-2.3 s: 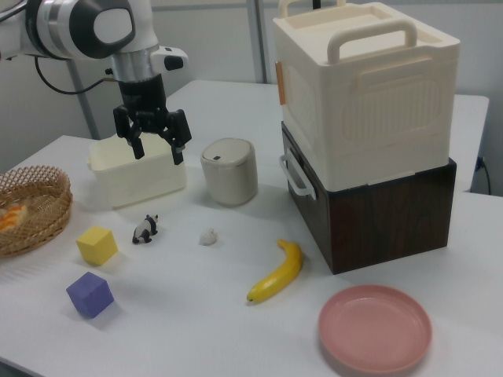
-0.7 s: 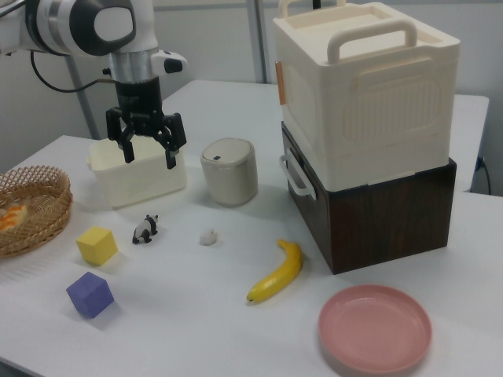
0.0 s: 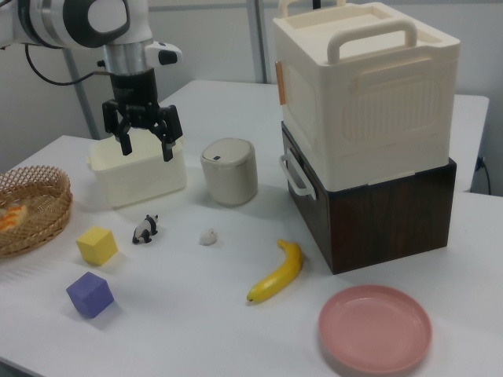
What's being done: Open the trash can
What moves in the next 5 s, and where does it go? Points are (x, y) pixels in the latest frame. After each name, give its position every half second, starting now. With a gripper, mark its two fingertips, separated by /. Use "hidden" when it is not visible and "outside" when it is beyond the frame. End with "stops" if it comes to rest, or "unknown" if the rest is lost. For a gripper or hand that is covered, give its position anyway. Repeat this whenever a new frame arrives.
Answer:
beige trash can lid: (227, 151) (227, 151) (227, 151) (227, 151) (227, 151) (227, 151) (227, 151) (227, 150) (228, 147) (229, 144) (231, 138)
gripper: (168, 159)/(131, 154) (192, 140)/(156, 138) (215, 124)/(184, 120) (234, 107)/(207, 97) (235, 112)/(208, 106) (232, 115)/(211, 112) (222, 127)/(220, 126) (221, 145)/(219, 144) (221, 153)/(219, 153) (222, 142)/(220, 142) (218, 107)/(215, 107)

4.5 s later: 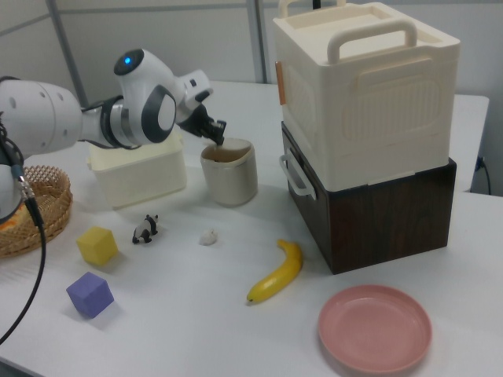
beige trash can lid: (229, 144) (231, 138) (232, 132) (233, 126) stops
gripper: (222, 142)/(220, 142) (218, 107)/(215, 107) (217, 119)/(207, 118) (201, 136)/(173, 133) (171, 148)/(141, 143) (153, 158)/(122, 153) (156, 166)/(124, 160) (161, 170)/(129, 164) (162, 168)/(130, 162) (176, 169)/(146, 164) (189, 178)/(158, 173)

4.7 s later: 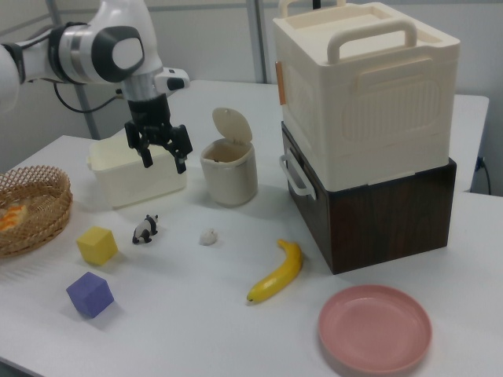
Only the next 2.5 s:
gripper: (182, 172)/(152, 167) (190, 171)/(159, 167) (178, 148)/(146, 143) (175, 148)/(143, 144) (170, 154)/(137, 148) (168, 158)/(133, 154)

